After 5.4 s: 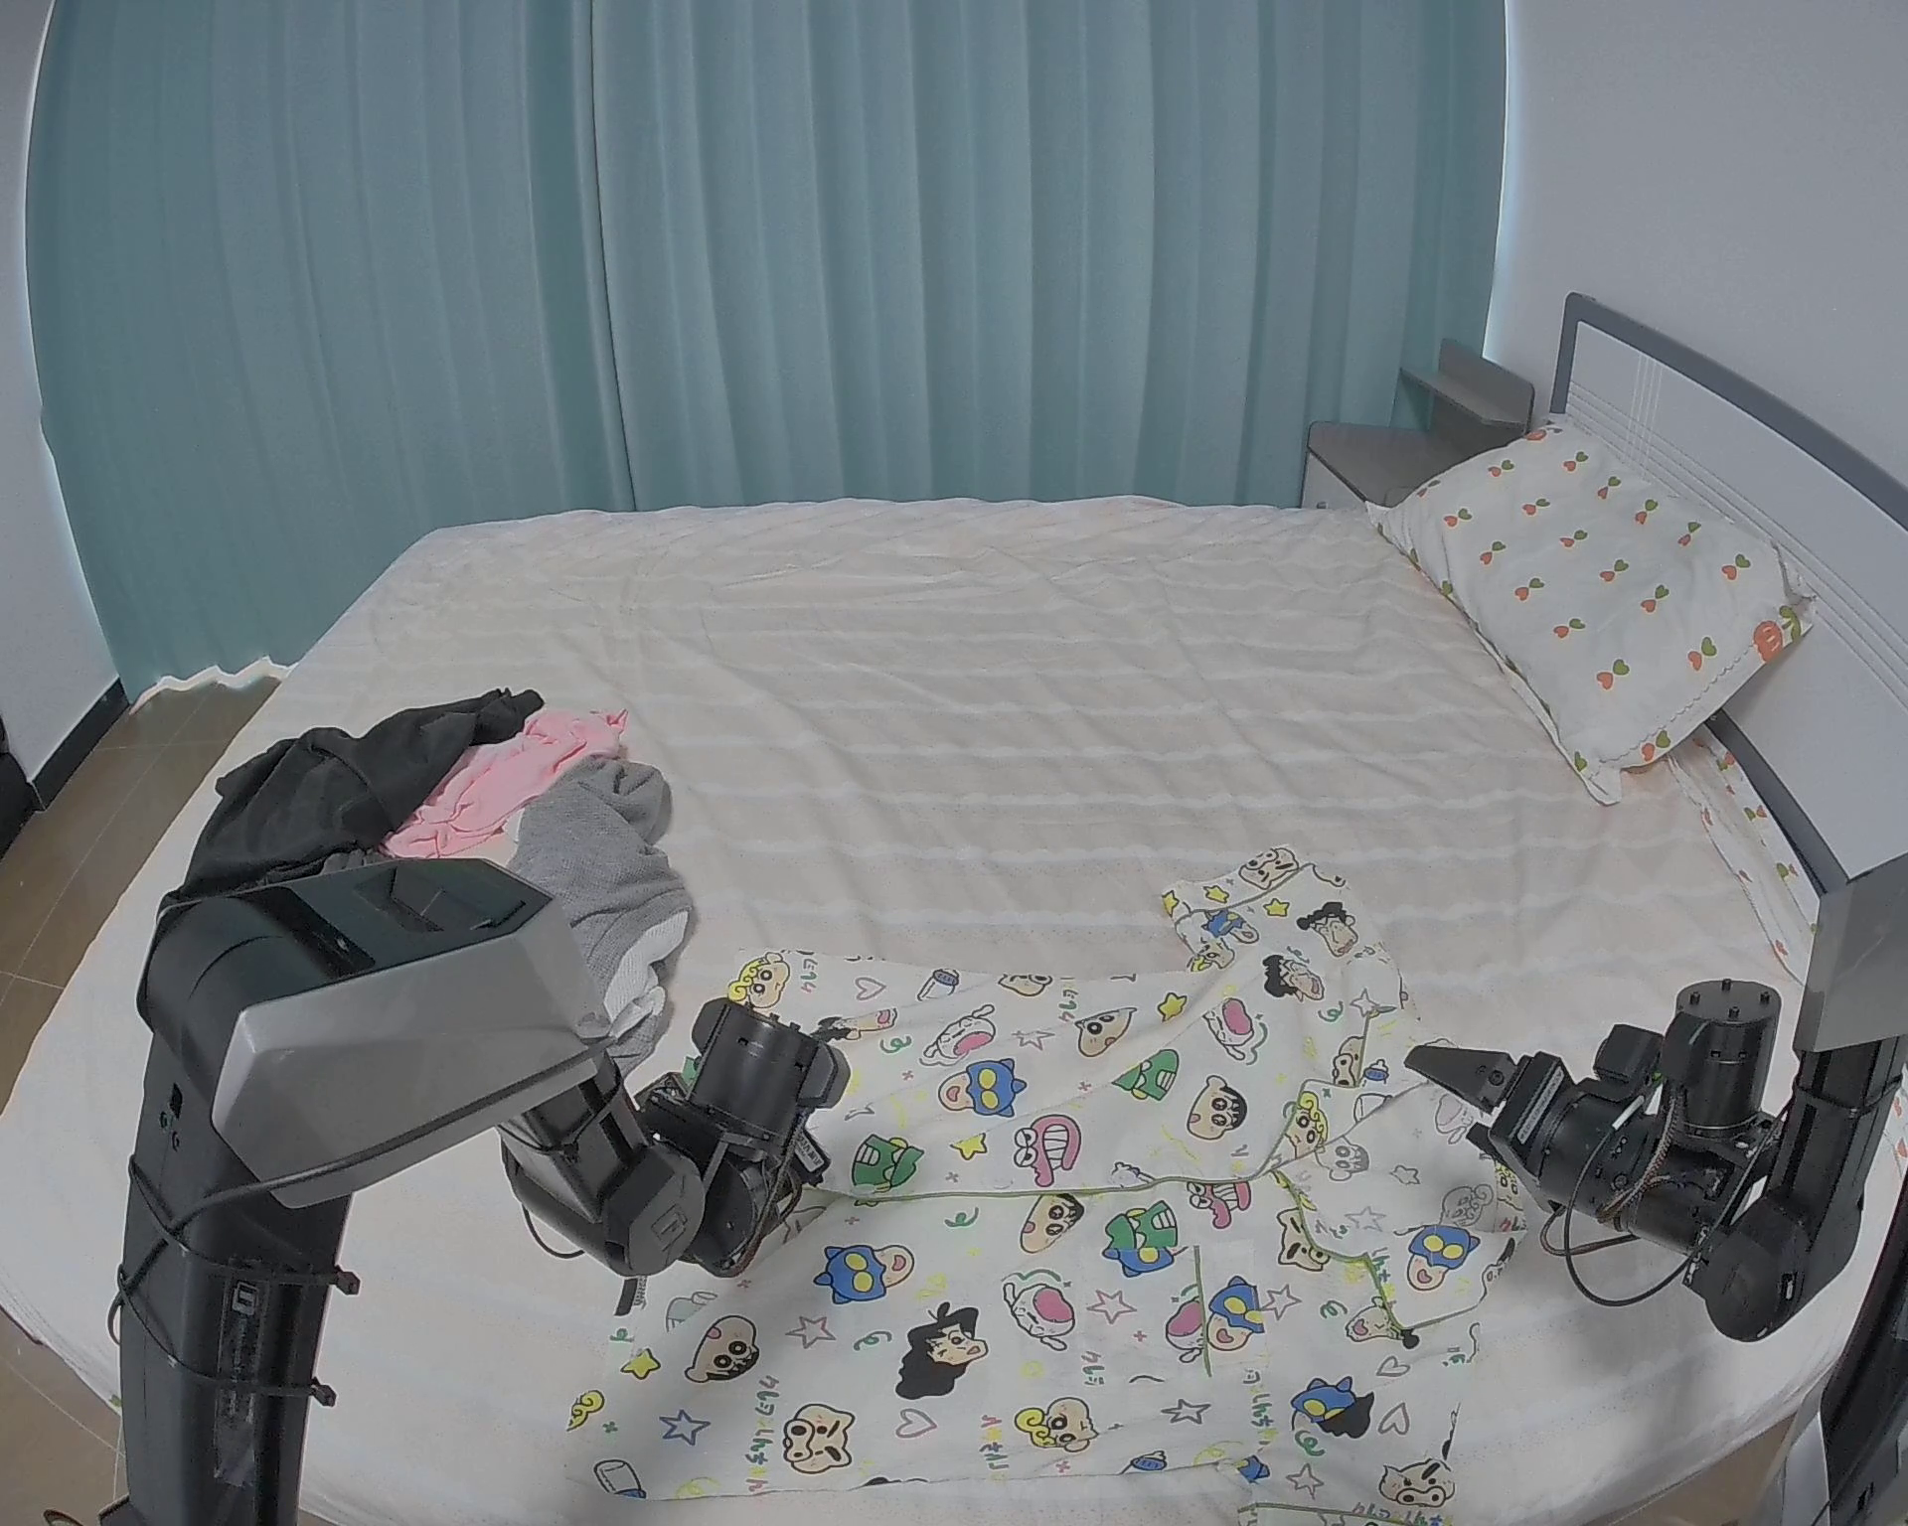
robot's left gripper: [746, 1166]/[751, 1163] [729, 1178]/[735, 1175] [751, 1205]/[757, 1202] [741, 1208]/[771, 1193] [686, 1194]/[807, 1118] [696, 1120]/[787, 1015] [695, 1170]/[774, 1070] [695, 1189]/[775, 1092] [695, 1191]/[775, 1094] [694, 1189]/[774, 1093] [690, 1220]/[775, 1127]
robot's right gripper: [1415, 1057]/[1473, 1131] [1414, 1058]/[1472, 1131] [1427, 1053]/[1485, 1125] [1444, 1036]/[1504, 1091] [1419, 1013]/[1485, 1065] [1378, 920]/[1448, 974] [1297, 963]/[1373, 1007] [1356, 976]/[1360, 978] [1406, 957]/[1410, 960] [1390, 934]/[1445, 972] [1445, 950]/[1518, 1005]

